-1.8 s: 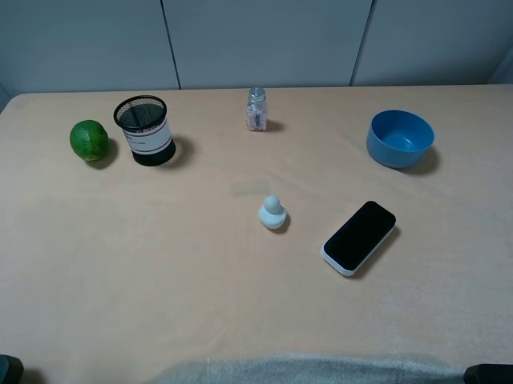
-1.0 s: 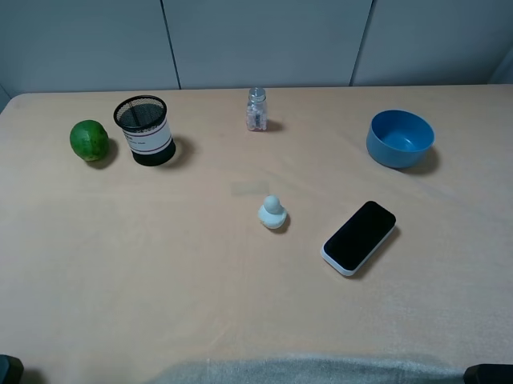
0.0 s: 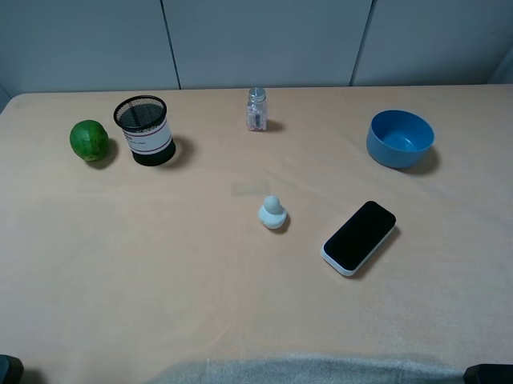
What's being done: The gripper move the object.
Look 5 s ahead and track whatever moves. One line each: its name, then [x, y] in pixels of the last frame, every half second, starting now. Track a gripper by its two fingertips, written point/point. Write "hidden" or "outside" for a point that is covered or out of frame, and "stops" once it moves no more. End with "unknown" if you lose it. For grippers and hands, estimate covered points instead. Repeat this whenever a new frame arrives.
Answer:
black robot gripper: outside outside [495, 52]/[511, 47] [383, 70]/[446, 61] [316, 110]/[388, 97] [265, 155]/[337, 137] [256, 180]/[325, 166] [247, 196]/[315, 184] [239, 208]/[306, 197] [237, 217]/[301, 205] [237, 222]/[299, 210]

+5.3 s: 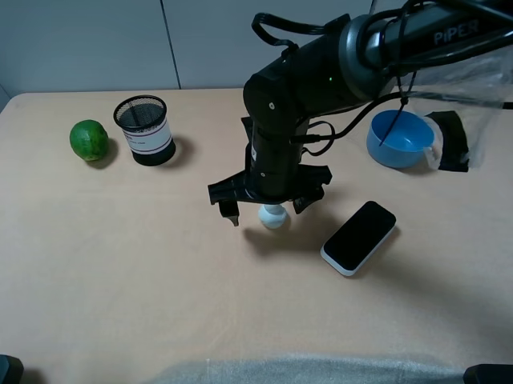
small pale blue toy duck: [273, 212] [273, 212] [273, 212] [273, 212] [273, 212] [273, 212] [271, 213] [270, 214] [269, 214] [268, 207] [269, 181]
black robot gripper: [236, 225]/[297, 213] [236, 228]/[296, 215] [238, 230]/[297, 216] [243, 232]/[301, 218] [240, 223]/[296, 209] [243, 223]/[293, 210] [250, 221]/[288, 211] [258, 219]/[282, 212] [263, 218]/[279, 213] [261, 211]/[277, 206] [263, 185]/[279, 180]

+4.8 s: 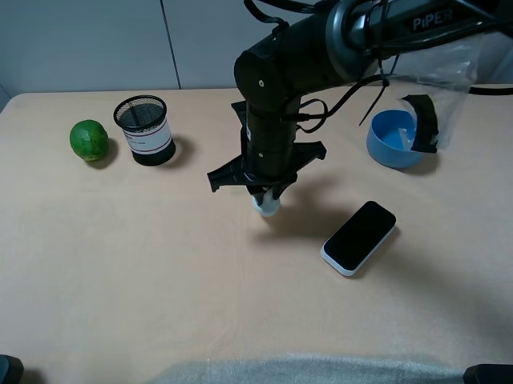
small pale blue toy duck: [266, 200] [273, 160] [295, 90] [322, 34] [312, 61] [302, 88] [294, 109] [288, 114] [285, 120] stops
black robot gripper: [260, 204]/[276, 199] [266, 164]/[282, 158] [289, 94]/[305, 89] [317, 37]/[334, 33] [307, 64]/[323, 60] [298, 91]/[311, 87] [290, 112]/[302, 108] [284, 116]/[296, 112] [281, 123]/[293, 119] stops

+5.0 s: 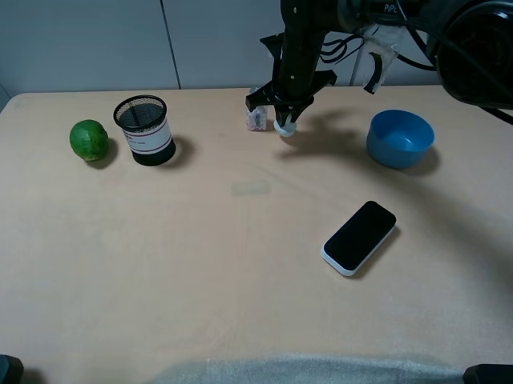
black robot gripper: [281, 126]/[293, 122] [280, 129]/[297, 123] [277, 122]/[302, 114] [272, 108]/[308, 98] [266, 94]/[313, 81] [277, 54]/[335, 43] outside outside outside outside outside

